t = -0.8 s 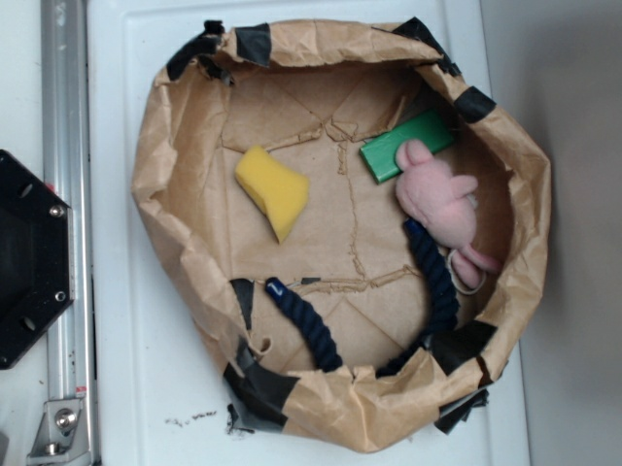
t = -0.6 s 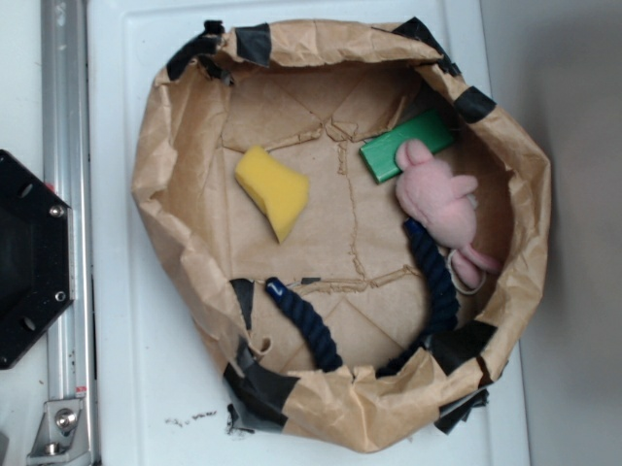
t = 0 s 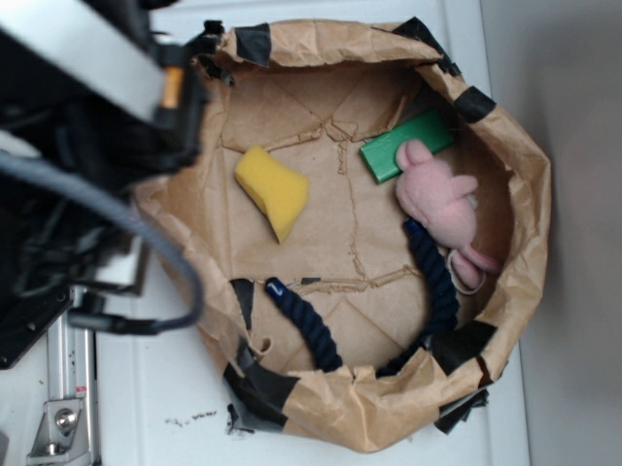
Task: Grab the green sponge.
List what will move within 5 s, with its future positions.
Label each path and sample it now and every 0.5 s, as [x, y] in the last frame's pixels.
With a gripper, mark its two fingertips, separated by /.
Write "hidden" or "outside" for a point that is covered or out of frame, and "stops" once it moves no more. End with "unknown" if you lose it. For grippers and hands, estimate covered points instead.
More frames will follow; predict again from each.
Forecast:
yellow sponge: [273, 190] [273, 190] [273, 190] hidden hidden [301, 164] [290, 170] [280, 184] [296, 173] [308, 158] [307, 150]
black robot gripper: [131, 267]/[165, 102] [217, 245]/[247, 126] [270, 227]/[295, 146] [276, 211]/[293, 159] [289, 194]/[298, 161] [309, 182]/[315, 147] [292, 206]/[307, 136] [271, 233]/[296, 142] [289, 222]/[313, 133] [306, 192]/[322, 132] [309, 169]/[319, 137]

